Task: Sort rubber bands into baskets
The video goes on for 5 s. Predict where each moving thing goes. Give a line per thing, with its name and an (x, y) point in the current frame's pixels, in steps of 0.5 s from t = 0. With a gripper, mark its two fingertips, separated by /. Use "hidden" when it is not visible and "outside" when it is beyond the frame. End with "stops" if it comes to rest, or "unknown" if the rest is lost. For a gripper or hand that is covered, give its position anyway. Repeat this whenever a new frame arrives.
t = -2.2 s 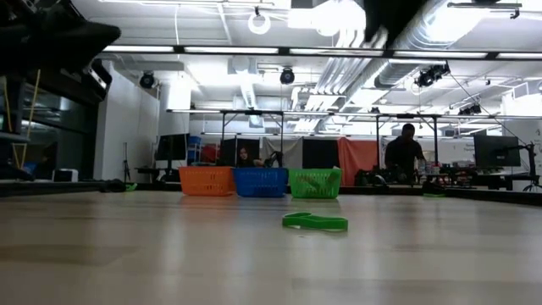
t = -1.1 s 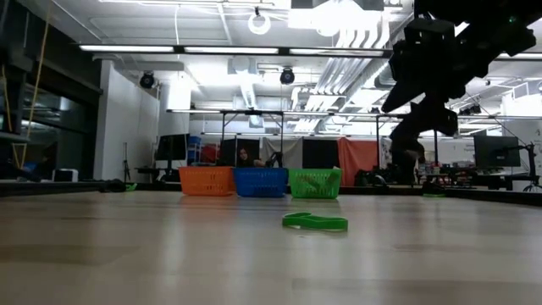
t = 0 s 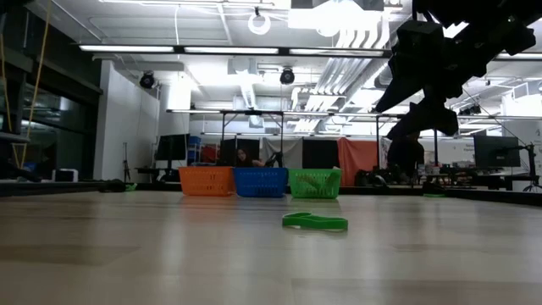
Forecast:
robot's left gripper: outside outside (250, 103)/(251, 103) (260, 147)/(261, 147) (264, 143)/(271, 141) (279, 128)/(287, 124) (303, 149)/(311, 145) (302, 164)/(311, 160) (291, 162)/(298, 161) (238, 79)/(238, 79) (199, 58)/(199, 58)
robot's right gripper: (378, 111)/(389, 136) (375, 92)/(383, 122) (340, 19)/(341, 55) (339, 39)/(348, 67) (339, 40)/(348, 68) (336, 49)/(345, 76) (332, 45)/(343, 68) (333, 47)/(345, 70) (334, 49)/(346, 73) (318, 98)/(337, 110) (300, 163)/(323, 166)

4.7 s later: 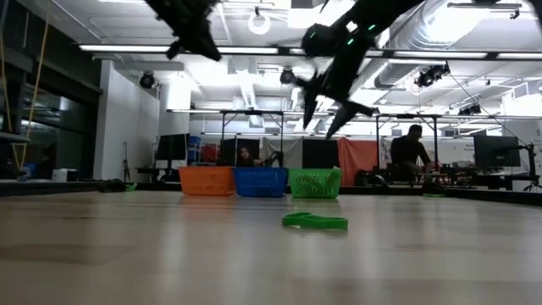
dark rubber band: (310, 181) (310, 181) (310, 181) (313, 184) (314, 184) (285, 155) (262, 132) hidden hidden hidden hidden
robot's left gripper: (218, 61)/(218, 61) (196, 58)/(196, 58) (197, 57)/(197, 57) (197, 57)/(197, 57) (197, 57)/(197, 57) (197, 57)/(197, 57) (196, 58)/(196, 58) (197, 53)/(197, 53) (93, 87)/(93, 87) outside outside
robot's right gripper: (305, 131)/(326, 139) (301, 174)/(325, 177) (304, 176)/(319, 178) (307, 183)/(316, 184) (313, 184)/(314, 184) (303, 149)/(303, 149) (258, 139)/(258, 139) (257, 149)/(269, 154) (303, 113)/(313, 118) (312, 98)/(322, 102) (308, 97)/(318, 102)

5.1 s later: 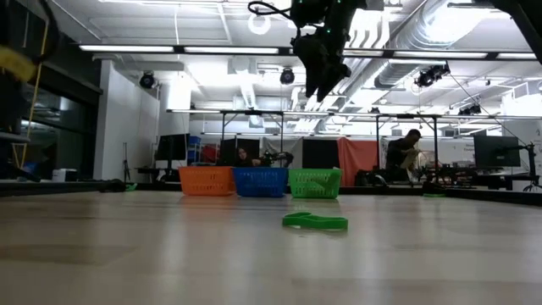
wooden spatula: hidden hidden hidden hidden hidden (306, 133) (313, 151) (315, 183) stops
robot's left gripper: outside outside outside (89, 129)/(90, 129) (258, 91)/(258, 91) (318, 102)/(318, 102) (319, 130)/(325, 127) (300, 136)/(312, 129) (232, 101)/(241, 83) (204, 78)/(213, 61) (205, 80)/(214, 63)
robot's right gripper: (309, 98)/(318, 102) (309, 98)/(318, 102) (309, 98)/(318, 102) (324, 69)/(333, 76) (338, 35)/(350, 45) (338, 33)/(352, 43) (338, 34)/(352, 42) (342, 36)/(355, 44) (372, 84)/(381, 92) (522, 97)/(531, 114) outside

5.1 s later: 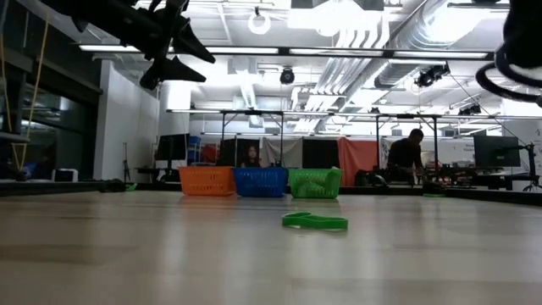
robot's left gripper: (205, 80)/(214, 63) (205, 80)/(214, 63) (206, 78)/(215, 61) outside outside outside outside (215, 9)/outside (220, 24)/(228, 8) (229, 43)/(236, 26) (232, 35)/(236, 16)
robot's right gripper: outside outside outside (258, 116)/(258, 116) (203, 135)/(203, 135) (209, 150)/(220, 156) (257, 136)/(272, 141) (348, 151)/(363, 147) (400, 182)/(419, 180) (415, 190)/(433, 187) (417, 195)/(434, 193)

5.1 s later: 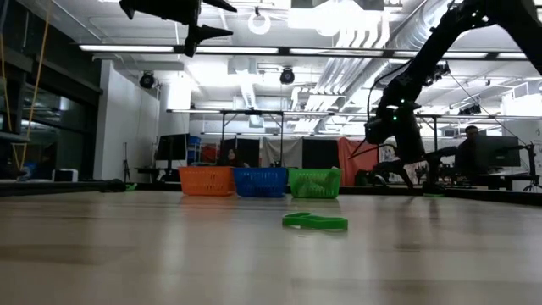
robot's right gripper: (418, 198)/(434, 195) (414, 205)/(430, 202) (403, 204)/(420, 205) (400, 192)/(414, 192) (419, 200)/(435, 197) (396, 197)/(410, 199) (403, 190)/(416, 189) (415, 204)/(429, 201) (392, 198)/(405, 201) (396, 179)/(407, 180) (417, 195)/(429, 194)

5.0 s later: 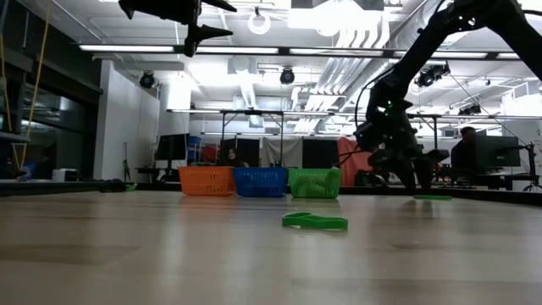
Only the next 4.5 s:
green rubber band: (433, 197) (427, 197) (399, 195) (399, 195) (399, 196) (399, 196) (398, 196) (362, 147) (299, 152) (235, 158)
robot's left gripper: (232, 34)/(236, 14) (232, 34)/(236, 14) outside outside (189, 3)/outside (190, 8)/outside (191, 8)/outside outside outside outside
robot's right gripper: (417, 195)/(429, 194) (419, 204)/(426, 204) (382, 164)/(382, 164) (360, 150)/(360, 150) (398, 186)/(408, 187) (402, 201)/(416, 200) (412, 202)/(412, 202) (361, 151)/(361, 151) (277, 122)/(277, 122) (225, 139)/(225, 139)

